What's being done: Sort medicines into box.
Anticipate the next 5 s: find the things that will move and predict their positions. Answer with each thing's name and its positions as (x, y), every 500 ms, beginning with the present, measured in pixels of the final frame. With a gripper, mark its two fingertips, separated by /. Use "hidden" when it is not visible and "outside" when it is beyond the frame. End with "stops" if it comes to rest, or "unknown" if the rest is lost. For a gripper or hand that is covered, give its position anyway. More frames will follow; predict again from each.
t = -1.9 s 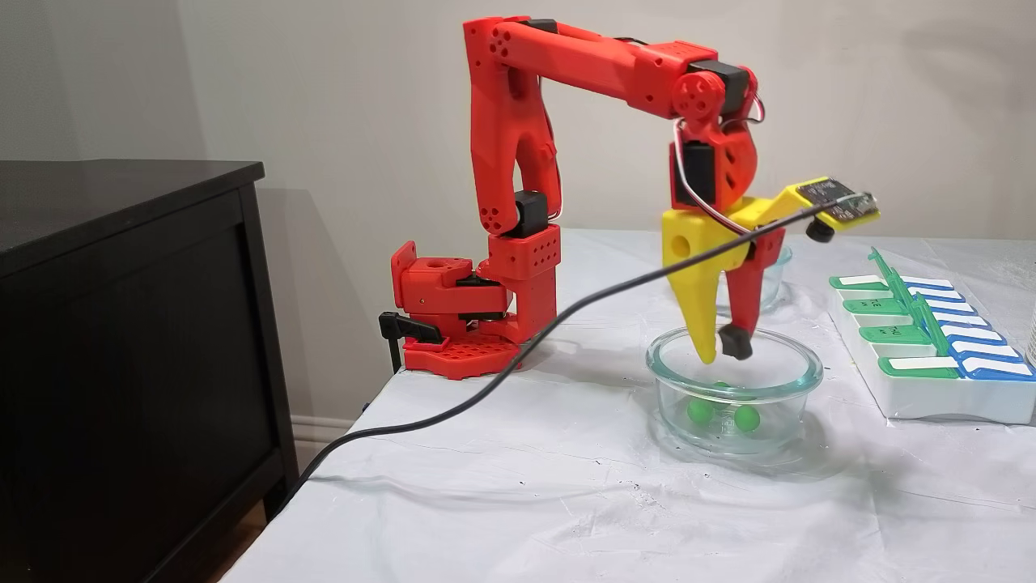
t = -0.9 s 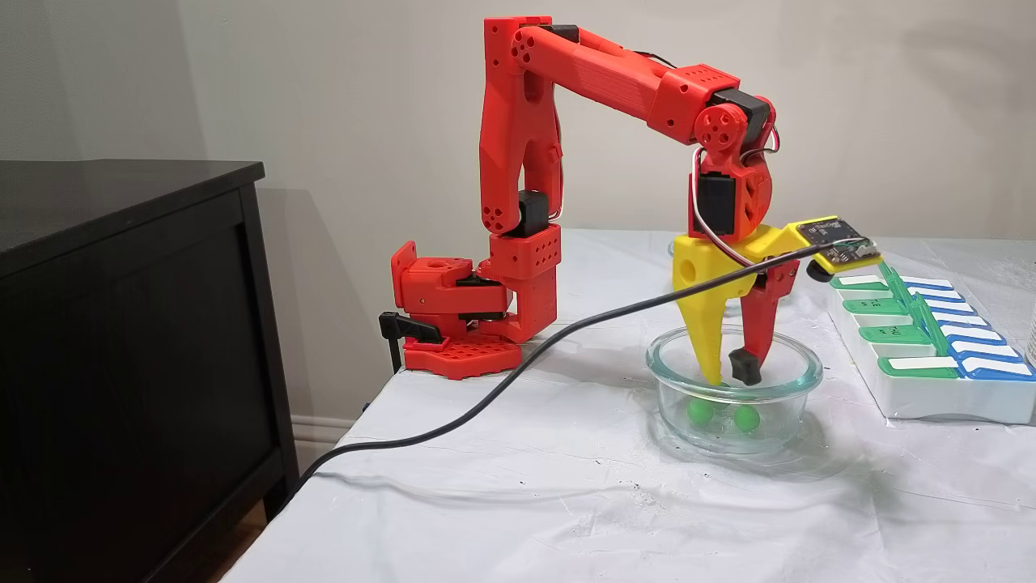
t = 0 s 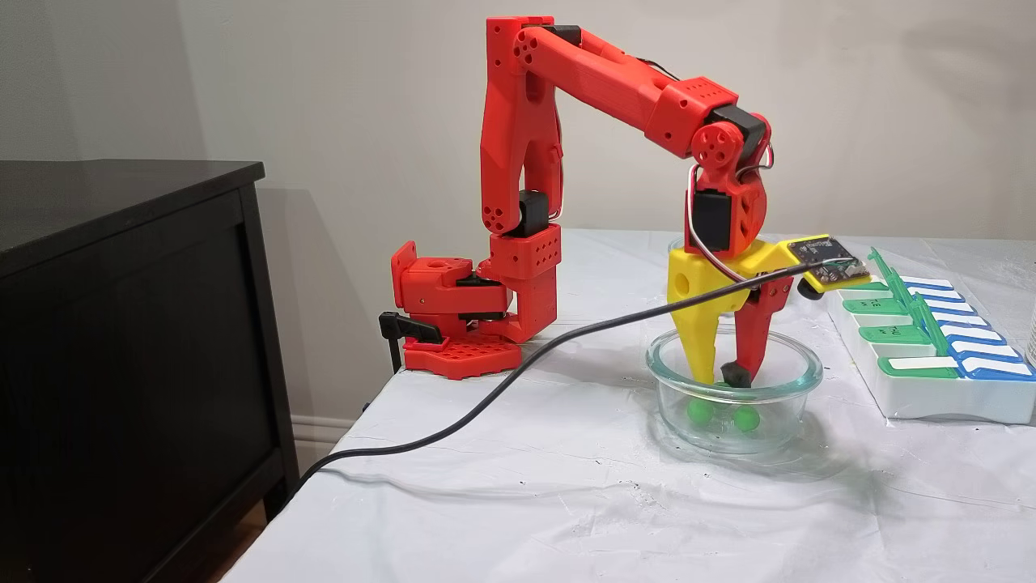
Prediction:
green ball: (722, 392) (730, 392) (732, 392) (773, 343) (809, 264) (821, 263) (838, 268) (862, 263) (876, 261) hidden hidden
yellow and red gripper: (709, 397)/(736, 390) (716, 397)/(741, 390) (717, 397)/(740, 390) (756, 346)/(785, 338) (794, 271)/(821, 259) (808, 270)/(830, 258) (825, 274)/(847, 261) (849, 269)/(873, 254) (851, 271)/(876, 256) (801, 263)/(818, 255) (745, 296)/(759, 291)

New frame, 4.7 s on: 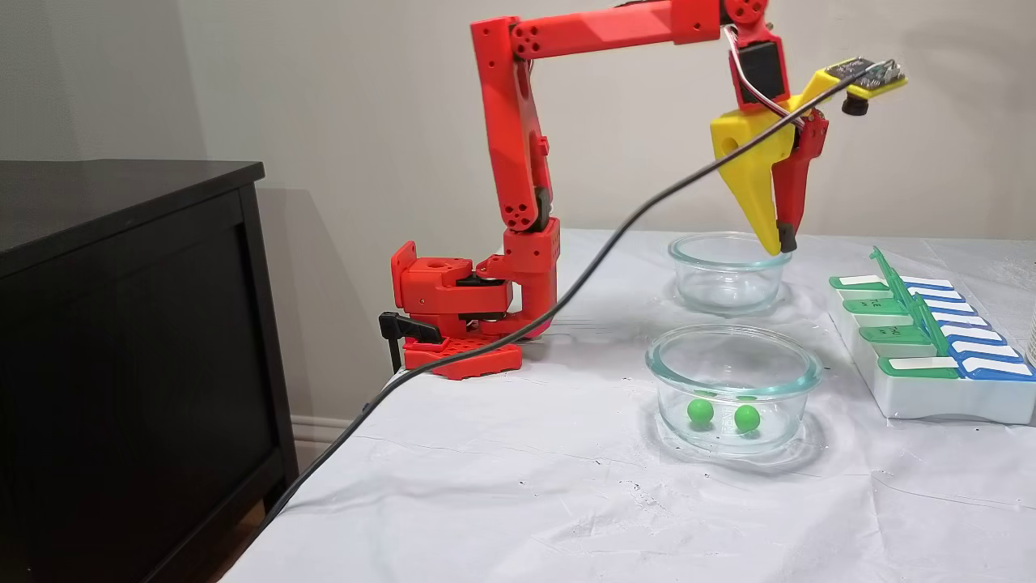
yellow and red gripper: (775, 254)/(788, 249) (728, 317)/(744, 313) (699, 354)/(725, 348) (697, 374)/(738, 363) (697, 398)/(741, 385) (696, 408)/(740, 392) (699, 409)/(736, 393) (703, 417)/(730, 398) (709, 426)/(729, 408) stops

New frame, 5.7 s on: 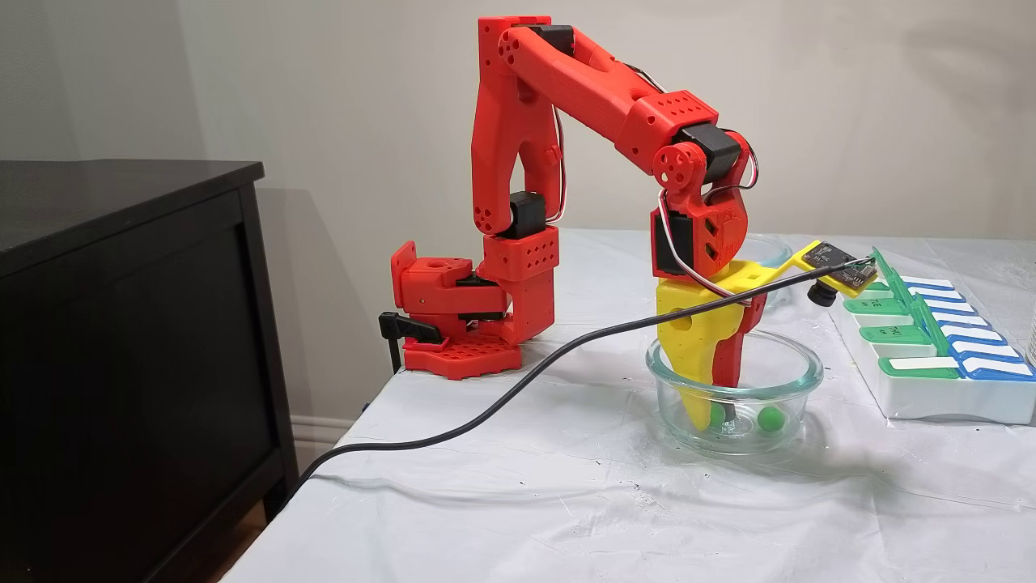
green ball: (712, 415) (761, 330) (806, 254) (833, 275) (870, 282) (884, 279) hidden hidden hidden hidden hidden
yellow and red gripper: (701, 431)/(725, 415) (749, 348)/(775, 332) (795, 273)/(821, 257) (822, 291)/(848, 278) (860, 299)/(884, 282) (874, 297)/(897, 278) (872, 303)/(897, 281) (868, 311)/(895, 287) (864, 319)/(894, 292) (808, 283)/(825, 271) (732, 317)/(746, 308)

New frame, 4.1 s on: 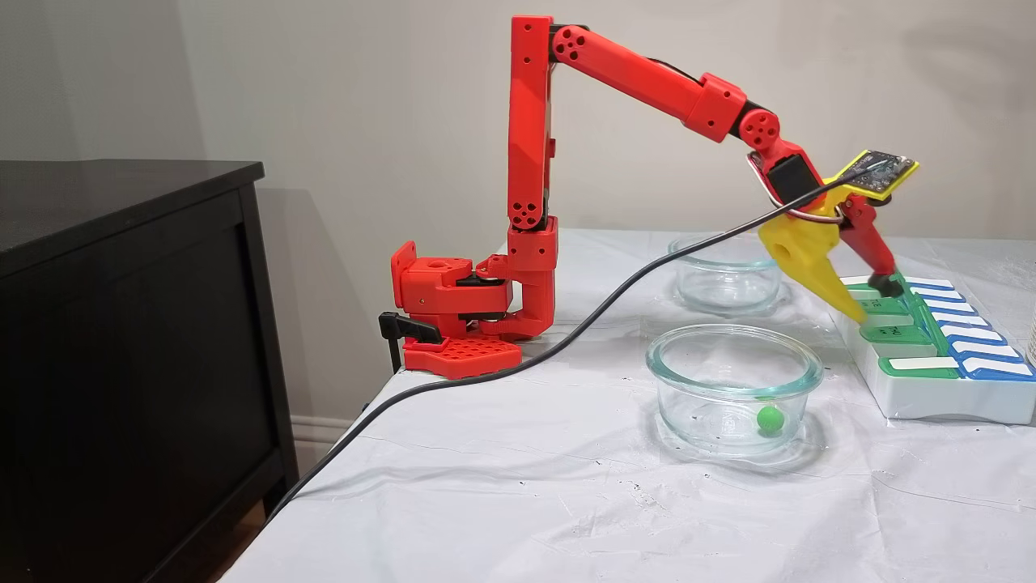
green ball: (771, 418) (771, 418) (771, 418) (771, 418) (771, 419) (772, 423) (773, 426) (769, 425) (796, 351) (833, 286) (867, 321)
yellow and red gripper: (863, 321)/(894, 293) (795, 274)/(808, 266) (736, 325)/(750, 315) (752, 363)/(767, 353) (757, 398)/(773, 385) (760, 427)/(775, 406) (772, 436)/(782, 414) (769, 437)/(777, 413) (792, 364)/(809, 343) (825, 300)/(851, 283) (859, 335)/(886, 322)

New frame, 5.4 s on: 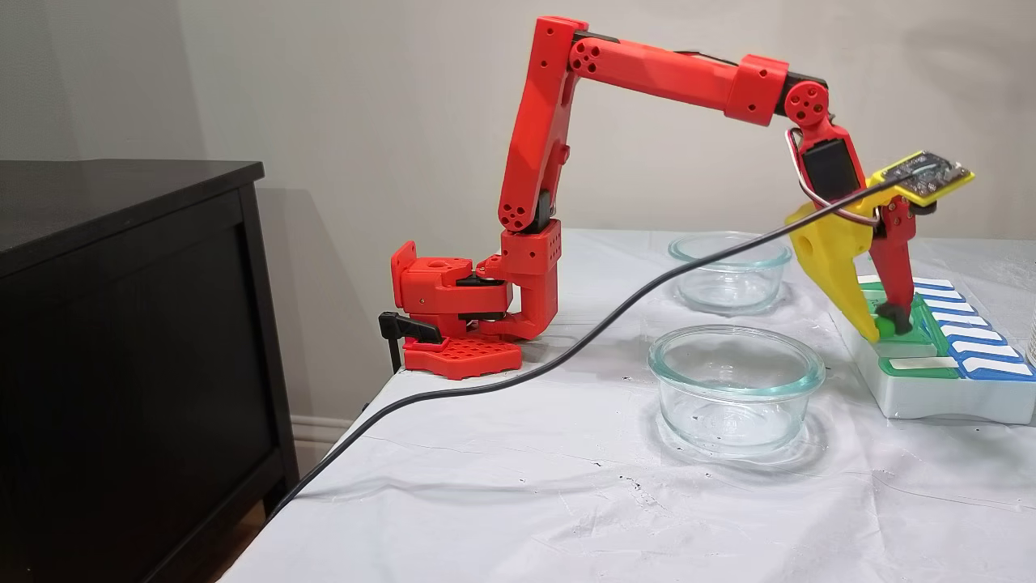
green ball: (882, 327) (908, 324) (929, 321) hidden hidden hidden hidden hidden hidden hidden hidden
green pill box lid: (882, 267) (882, 267) (882, 267) (882, 267) (882, 267) (882, 267) (881, 268) (871, 280) (864, 287) stops
green pill box lid: (932, 324) (946, 322) (956, 321) (948, 321) (932, 324) stops
yellow and red gripper: (874, 342)/(902, 329) (901, 339)/(927, 323) (918, 339)/(946, 321) (893, 336)/(929, 319) (863, 276)/(879, 267) (889, 210)/(900, 199) (897, 238)/(908, 228) (871, 271)/(882, 263) (856, 283)/(868, 275) (847, 298)/(856, 290) (847, 298)/(856, 290)

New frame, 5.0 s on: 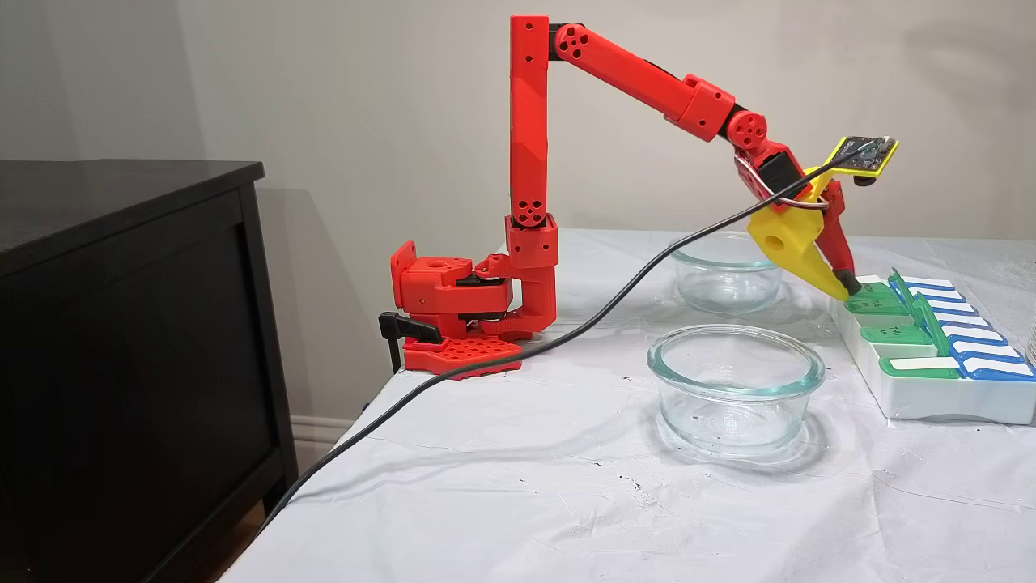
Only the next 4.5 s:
green pill box lid: (902, 290) (902, 290) (902, 290) (902, 290) (902, 290) (902, 290) (902, 290) (901, 291) (892, 300) (882, 312)
yellow and red gripper: (847, 298)/(856, 290) (855, 295)/(864, 286) (858, 284)/(867, 273) (854, 286)/(864, 276) (858, 288)/(868, 280) (881, 261)/(891, 251) (909, 240)/(919, 229) (926, 270)/(936, 261) (888, 288)/(899, 279) (877, 303)/(888, 295)

